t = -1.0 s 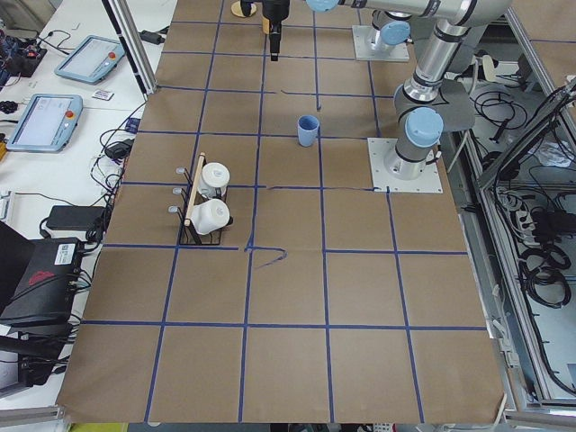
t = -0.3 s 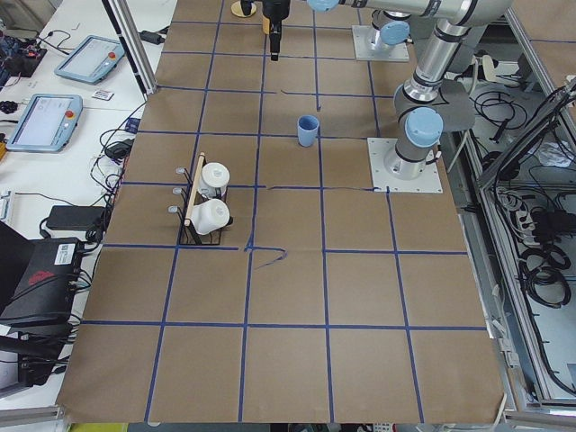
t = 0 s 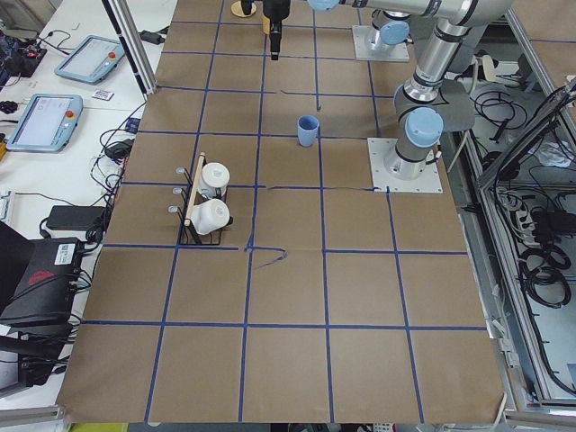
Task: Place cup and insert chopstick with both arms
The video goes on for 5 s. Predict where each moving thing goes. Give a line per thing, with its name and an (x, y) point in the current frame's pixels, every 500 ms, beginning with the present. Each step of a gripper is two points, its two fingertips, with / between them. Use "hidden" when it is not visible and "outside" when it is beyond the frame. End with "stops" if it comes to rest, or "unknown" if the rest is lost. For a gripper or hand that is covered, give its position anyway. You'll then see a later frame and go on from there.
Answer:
light blue cup: (308, 131) (308, 131) (308, 131) (308, 131) (308, 131) (308, 131) (302, 126) (293, 120) (285, 97) (279, 79) (278, 80)
right gripper: (275, 60)/(275, 56) (275, 61)/(275, 56) (278, 67)/(278, 62) (289, 87)/(289, 81) (300, 107)/(299, 101) (306, 123)/(305, 117) (302, 124)/(301, 119) (293, 116)/(293, 112) (284, 93)/(284, 89) (277, 75)/(277, 72) (275, 75)/(275, 70)

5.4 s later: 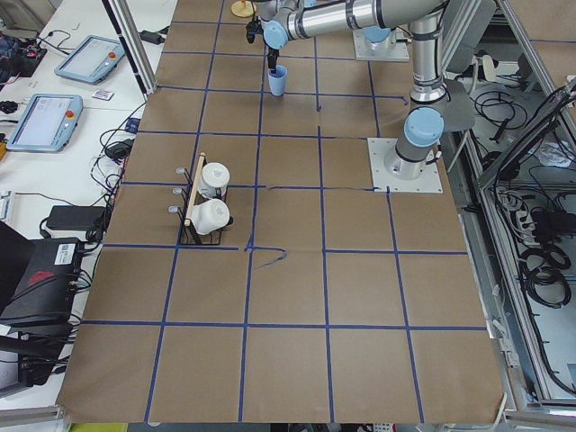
pink chopstick: hidden hidden hidden hidden hidden hidden (277, 53) (279, 57) (282, 61) stops
right gripper: (273, 75)/(273, 68) (272, 67)/(272, 61) (276, 64)/(276, 58) (279, 63)/(279, 57) (277, 62)/(277, 56) stops

